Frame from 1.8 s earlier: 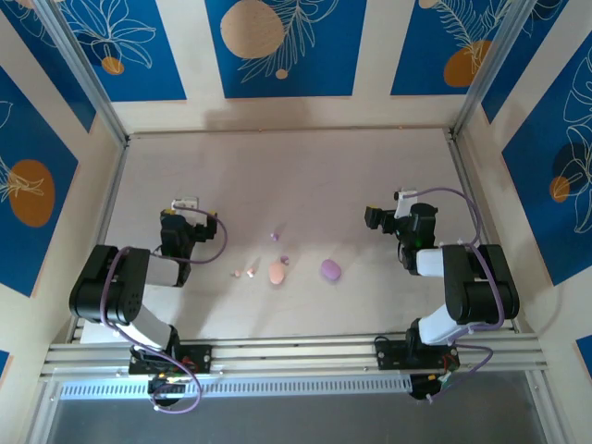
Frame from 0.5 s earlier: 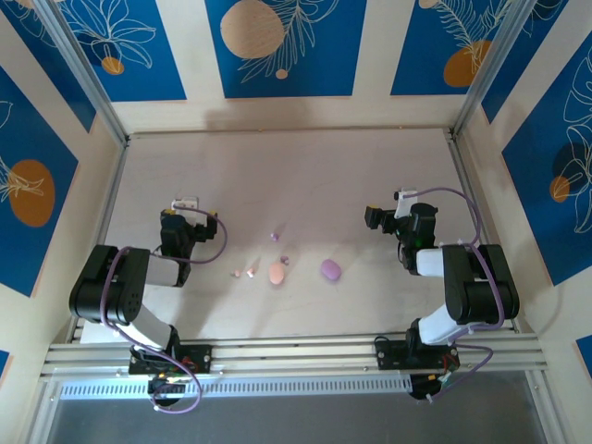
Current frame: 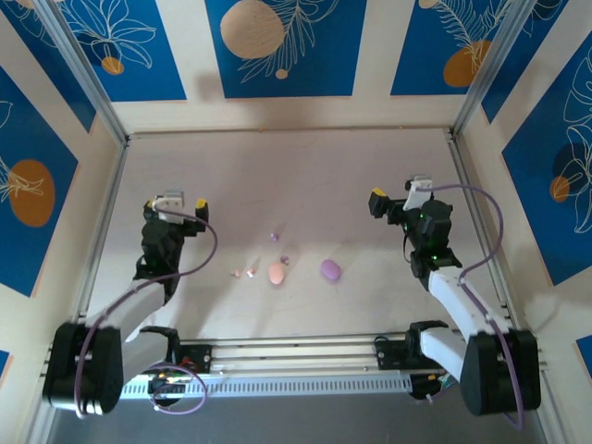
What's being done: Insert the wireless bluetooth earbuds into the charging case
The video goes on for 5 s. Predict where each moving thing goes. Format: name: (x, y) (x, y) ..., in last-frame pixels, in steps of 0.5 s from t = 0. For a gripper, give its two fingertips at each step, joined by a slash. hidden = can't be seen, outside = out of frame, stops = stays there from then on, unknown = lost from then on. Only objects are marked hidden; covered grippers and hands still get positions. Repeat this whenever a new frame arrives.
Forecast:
robot's left gripper: (162, 199)/(198, 200) (170, 207)/(199, 200) (191, 242)/(214, 231) (192, 260)/(216, 245) (189, 260)/(214, 245) (189, 262)/(215, 248) stops
robot's right gripper: (377, 190)/(409, 188) (386, 195)/(416, 199) (345, 215)/(367, 222) (292, 257)/(317, 252) (272, 264)/(293, 257) (267, 270)/(288, 263) (269, 275)/(288, 268) stops

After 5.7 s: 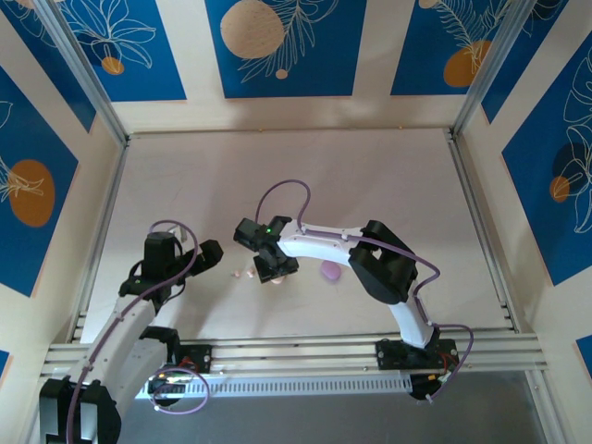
pink charging case: (277, 273) (277, 273) (277, 266) (280, 256) (280, 252) (278, 250) (278, 248) (283, 252) (288, 257) (292, 265) (295, 271)
robot's left gripper: (193, 261)/(218, 249) (193, 262)/(218, 249) (214, 259)/(227, 252) (250, 258)/(262, 252) (259, 252)/(270, 245) (260, 251)/(271, 244) (256, 254)/(268, 248) (253, 254)/(266, 247) (268, 261)/(282, 255) (268, 264)/(281, 258) (279, 261)/(279, 261)
robot's right gripper: (269, 276)/(285, 270) (270, 275)/(283, 271) (273, 267)/(284, 264) (280, 254)/(288, 256) (278, 249)/(285, 252) (277, 248)/(283, 251) (281, 243)/(286, 247) (290, 251)/(295, 254) (290, 252)/(296, 255) (295, 254)/(300, 258) (296, 267)/(302, 270)

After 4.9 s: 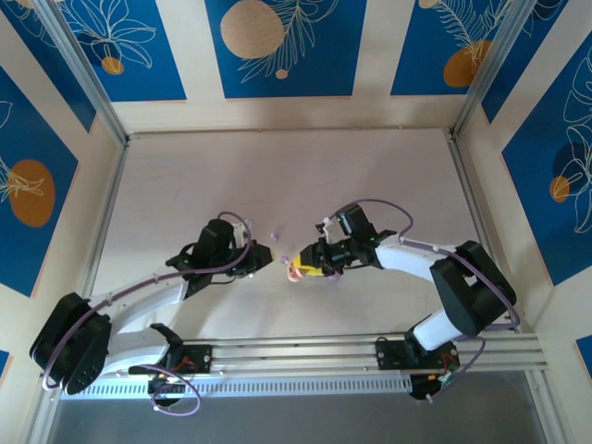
pink charging case: (295, 271) (294, 272) (292, 277) (293, 281) (295, 283) stops
robot's left gripper: (274, 258)/(275, 257) (292, 273)/(292, 273) (292, 275)/(292, 275) (294, 277)/(294, 277) (296, 279)/(296, 279) (300, 280)/(300, 280) (288, 272)/(292, 270) (271, 262)/(274, 261) (289, 253)/(289, 253) (295, 264)/(295, 264) (295, 270)/(295, 270)
robot's right gripper: (297, 265)/(303, 269) (296, 265)/(301, 269) (294, 271)/(299, 275) (292, 274)/(300, 280) (290, 273)/(305, 283) (292, 269)/(311, 281) (299, 266)/(320, 275) (308, 278)/(327, 284) (318, 283)/(332, 288) (321, 282)/(336, 287) (323, 283)/(337, 288)

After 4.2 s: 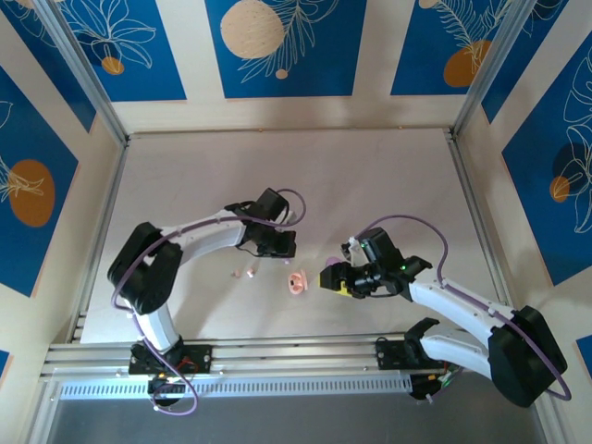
robot's left gripper: (293, 256)/(293, 256) (295, 268)/(295, 268) (293, 274)/(293, 274) (291, 280)/(291, 280) (267, 261)/(288, 262) (228, 260)/(262, 261) (239, 263)/(256, 264) (248, 262)/(263, 262) (246, 266)/(262, 266) (248, 269)/(264, 269) (253, 273)/(269, 273)
robot's right gripper: (319, 283)/(334, 288) (322, 282)/(337, 287) (323, 284)/(338, 289) (324, 284)/(338, 289) (320, 275)/(338, 280) (308, 258)/(332, 261) (312, 255)/(338, 259) (316, 256)/(342, 261) stops

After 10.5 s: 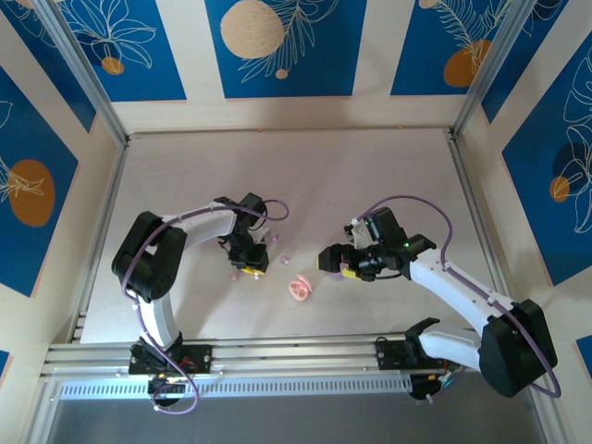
robot's left gripper: (256, 272)/(262, 273) (257, 267)/(261, 267) (274, 277)/(276, 277) (295, 284)/(296, 284) (299, 286)/(300, 287) (300, 289)/(301, 289) (304, 288)/(304, 289) (303, 289)/(303, 289) (304, 291)/(306, 292) stops
robot's right gripper: (319, 266)/(343, 272) (319, 266)/(343, 272) (330, 261)/(354, 269) (333, 262)/(357, 271) (337, 265)/(360, 274) (337, 266)/(359, 275) stops

